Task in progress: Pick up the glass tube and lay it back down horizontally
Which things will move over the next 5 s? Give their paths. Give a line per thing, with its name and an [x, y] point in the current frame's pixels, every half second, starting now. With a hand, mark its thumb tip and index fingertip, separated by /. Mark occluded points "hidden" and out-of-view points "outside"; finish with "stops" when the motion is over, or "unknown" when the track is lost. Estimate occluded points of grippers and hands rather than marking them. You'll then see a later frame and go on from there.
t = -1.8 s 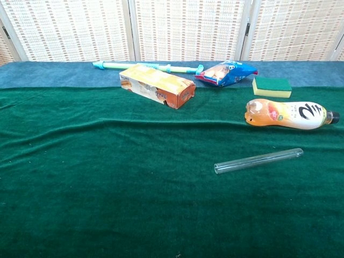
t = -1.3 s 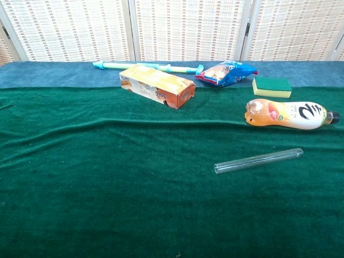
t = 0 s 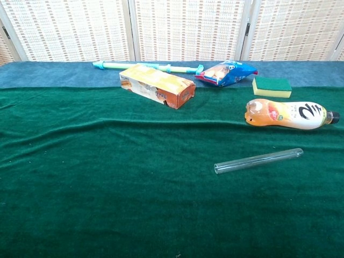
left hand: outside outside [0, 155]/[13, 108] [3, 153]/[25, 107] [0, 150]/[15, 103] [0, 147]/[8, 108] [0, 158]/[9, 145] [0, 162]/[9, 151] [0, 163]/[7, 153] [0, 164]/[5, 155] [0, 159]/[5, 151]

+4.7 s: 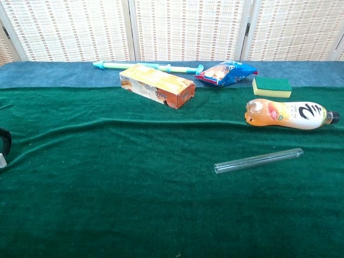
clear glass test tube: [259, 161] [259, 161] [259, 161] [259, 161] [259, 161] [258, 160] [254, 157] [229, 140] [174, 119] [136, 107] [121, 102]
small white stopper: [2, 161] [2, 154] [3, 134] [2, 136] [2, 139] [2, 141] [1, 137] [7, 108] [32, 66] [61, 49] [68, 49]
left hand: [0, 164]/[4, 156] [0, 155]/[5, 148] [0, 135]/[6, 128] [0, 136]/[4, 129] [0, 139]/[3, 132] [0, 142]/[2, 134] [0, 137]/[1, 130] [4, 108]/[7, 101] [26, 65]/[33, 58] [54, 48]/[62, 40] [61, 47]/[69, 39]
right hand: outside outside outside [293, 159]/[272, 142] [266, 163]/[250, 149] [262, 165]/[251, 154] [256, 161]/[250, 154] [233, 147]/[229, 137] [178, 129]/[177, 118] [137, 117]/[140, 108] [121, 111]/[126, 103]

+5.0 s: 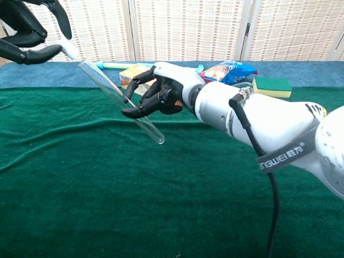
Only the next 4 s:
clear glass test tube: [121, 102] [115, 101] [113, 100] [111, 100] [108, 97] [121, 103] [160, 131] [174, 142] [174, 137]
small white stopper: [68, 49] [69, 52] [71, 52] [72, 53] [66, 52] [74, 72] [113, 128] [129, 144] [132, 139]
left hand: [61, 47]/[69, 39] [63, 51]/[70, 43] [65, 51]/[72, 43] [66, 50]/[74, 43] [68, 49]/[74, 47] [63, 68]/[84, 6] [43, 82]/[62, 17] [35, 91]/[54, 26] [7, 101]/[21, 43]
right hand: [121, 111]/[126, 103] [116, 111]/[120, 102] [113, 110]/[118, 101] [111, 109]/[115, 100] [107, 106]/[112, 97] [121, 112]/[124, 103] [159, 136]/[159, 128] [173, 150]/[169, 137] [217, 109]/[206, 94]

